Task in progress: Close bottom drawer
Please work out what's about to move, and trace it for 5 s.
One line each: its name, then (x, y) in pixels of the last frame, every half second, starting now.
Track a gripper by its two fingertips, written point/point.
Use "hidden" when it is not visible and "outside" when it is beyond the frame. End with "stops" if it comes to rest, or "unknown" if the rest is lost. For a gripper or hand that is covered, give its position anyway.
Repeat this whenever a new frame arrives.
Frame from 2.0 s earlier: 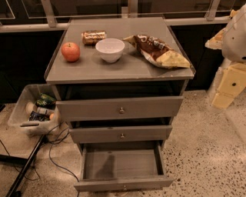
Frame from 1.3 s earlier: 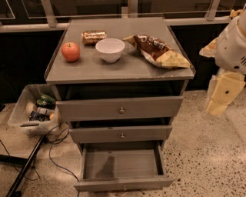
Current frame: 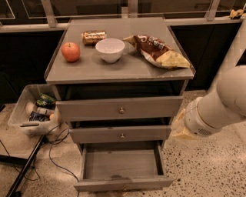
robot gripper with yellow fingers: (171, 126)/(173, 135) (170, 127)/(171, 133) (166, 132)/(167, 136) (162, 138)/(163, 142) (161, 146)/(162, 150) (159, 151)/(160, 155) (156, 157)/(157, 161) (151, 170)/(152, 174) (150, 175)/(151, 179) (151, 177)/(152, 181) (152, 179)/(153, 183)

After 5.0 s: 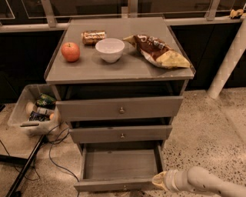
grey wooden drawer with knob: (123, 167) (123, 167) (123, 167) (123, 167) (123, 167) (123, 167) (123, 167) (123, 163) (123, 159) (123, 157) (123, 156)
robot gripper with yellow fingers: (152, 179)/(153, 183) (148, 182)/(149, 186) (147, 184)/(148, 188) (146, 186)/(147, 190) (143, 189)/(145, 193) (143, 189)/(144, 193) (143, 189)/(144, 192) (144, 179)/(139, 195) (139, 173)/(136, 186) (134, 170)/(133, 175) (134, 168)/(132, 174)

